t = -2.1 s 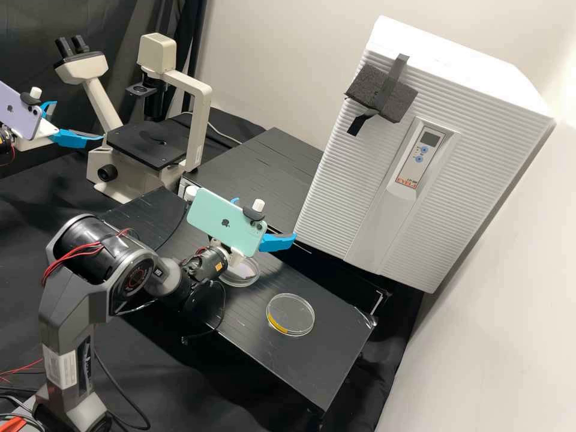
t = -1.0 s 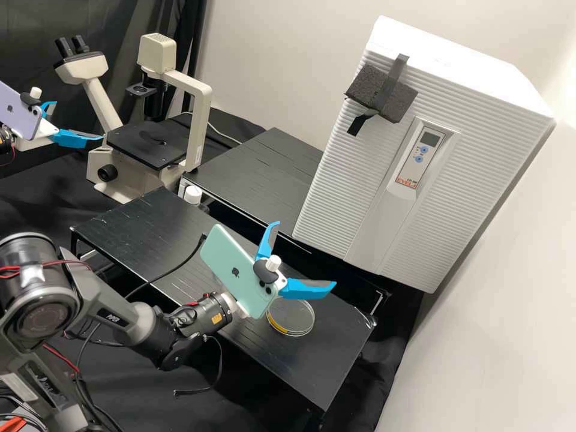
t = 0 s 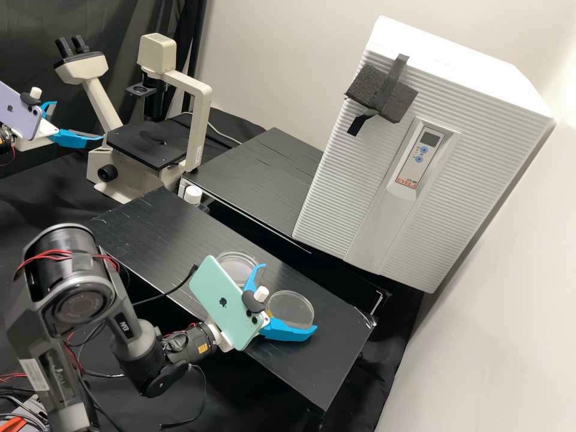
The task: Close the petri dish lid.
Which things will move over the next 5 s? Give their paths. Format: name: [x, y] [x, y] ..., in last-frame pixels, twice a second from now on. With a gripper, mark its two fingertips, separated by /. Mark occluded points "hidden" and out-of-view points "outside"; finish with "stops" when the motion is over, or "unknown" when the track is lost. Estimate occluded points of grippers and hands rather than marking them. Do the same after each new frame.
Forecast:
clear petri dish lid with yellow tape: [290, 311] [290, 311] [290, 311] [290, 311] [290, 311] [290, 311] [290, 311] [290, 311] [290, 311] [289, 310] [272, 290]
robot's right gripper: [306, 328]/[260, 272] [314, 341]/[271, 282] [315, 340]/[272, 279] [319, 348]/[279, 280] [311, 351]/[272, 291] [311, 346]/[270, 288] [307, 338]/[263, 285] [308, 330]/[273, 290] [308, 331]/[273, 291] [308, 331]/[273, 291] [304, 311]/[268, 264]

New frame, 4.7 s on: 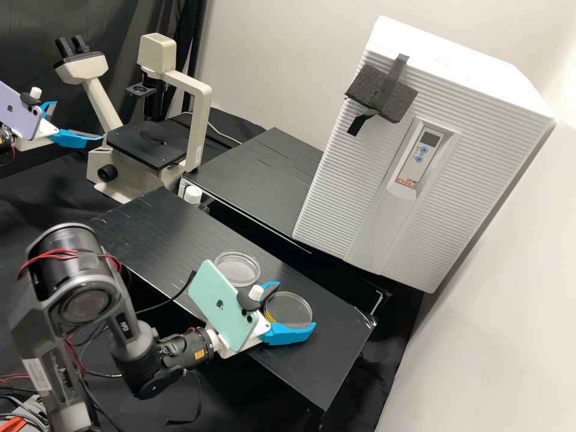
clear petri dish lid with yellow tape: [288, 312] [261, 275] [240, 247] [246, 255] [249, 260] [248, 261] [246, 261] [243, 261] [242, 260] [240, 259] [245, 266]
robot's right gripper: [308, 330]/[273, 288] [281, 278]/[239, 238] [263, 256]/[219, 226] [265, 261]/[223, 234] [272, 269]/[231, 240] [274, 279]/[233, 248] [268, 271]/[225, 241] [269, 274]/[226, 245] [269, 276]/[226, 244] [262, 269]/[218, 240] [270, 279]/[227, 248]

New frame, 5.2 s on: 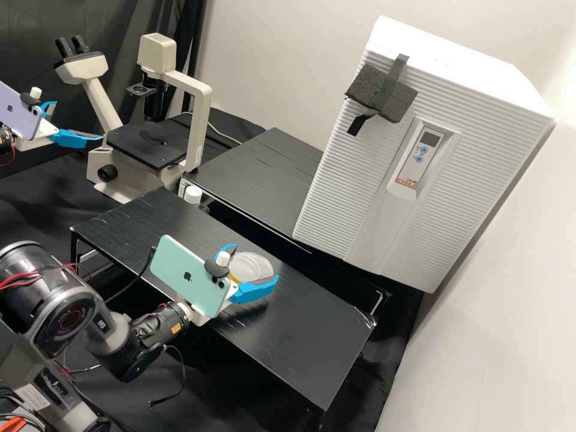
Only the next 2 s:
clear petri dish lid with yellow tape: [249, 271] [240, 263] [242, 261] [240, 264] [238, 266]
robot's right gripper: [273, 283]/[230, 249] [265, 274]/[221, 243] [266, 272]/[222, 241] [269, 280]/[213, 240] [269, 281]/[214, 240]

